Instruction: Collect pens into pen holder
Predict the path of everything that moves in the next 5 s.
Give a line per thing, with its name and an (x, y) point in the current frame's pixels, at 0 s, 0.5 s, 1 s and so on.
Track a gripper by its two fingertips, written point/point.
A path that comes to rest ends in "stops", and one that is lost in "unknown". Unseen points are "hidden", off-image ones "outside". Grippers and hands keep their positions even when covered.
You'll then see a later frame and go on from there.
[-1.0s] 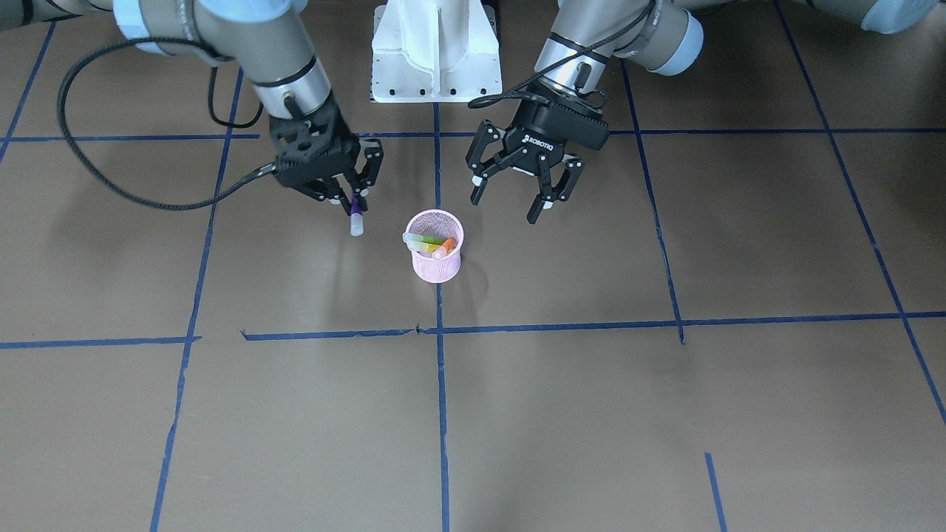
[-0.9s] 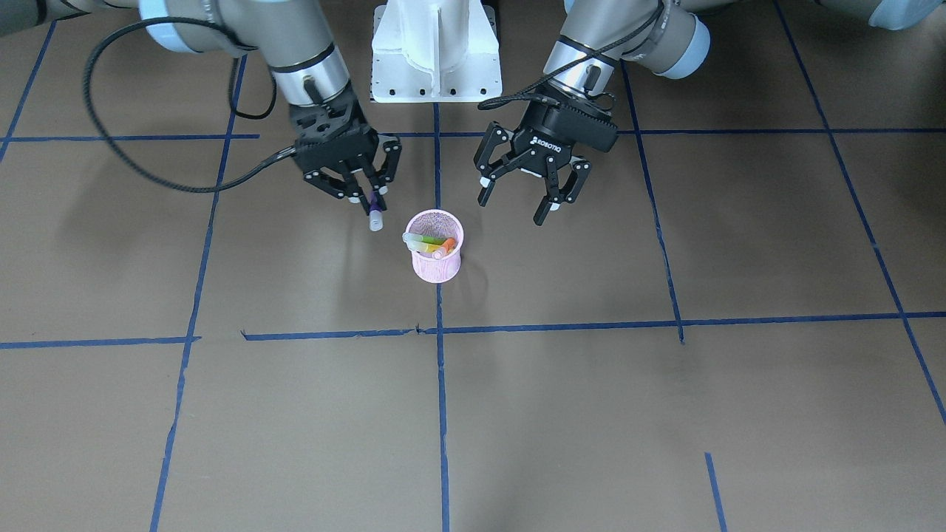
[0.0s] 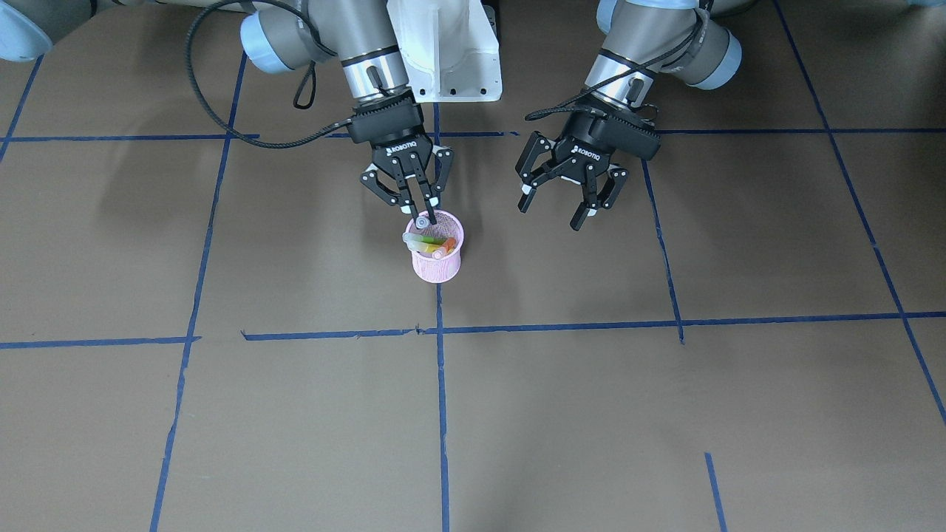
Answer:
purple highlighter pen: (423, 219) (429, 230) (436, 242) stops
robot's left gripper: (570, 228)/(522, 211) (573, 229)/(526, 212) (574, 229)/(526, 212) (585, 234)/(538, 217) (668, 254)/(618, 238) (811, 269)/(751, 252) outside/(890, 238) outside outside outside outside
robot's right gripper: (434, 225)/(422, 228) (444, 229)/(433, 233) (453, 221)/(422, 231) (432, 210)/(379, 228) (326, 238)/(267, 255) (167, 254)/(106, 268) (4, 246)/outside outside outside outside outside

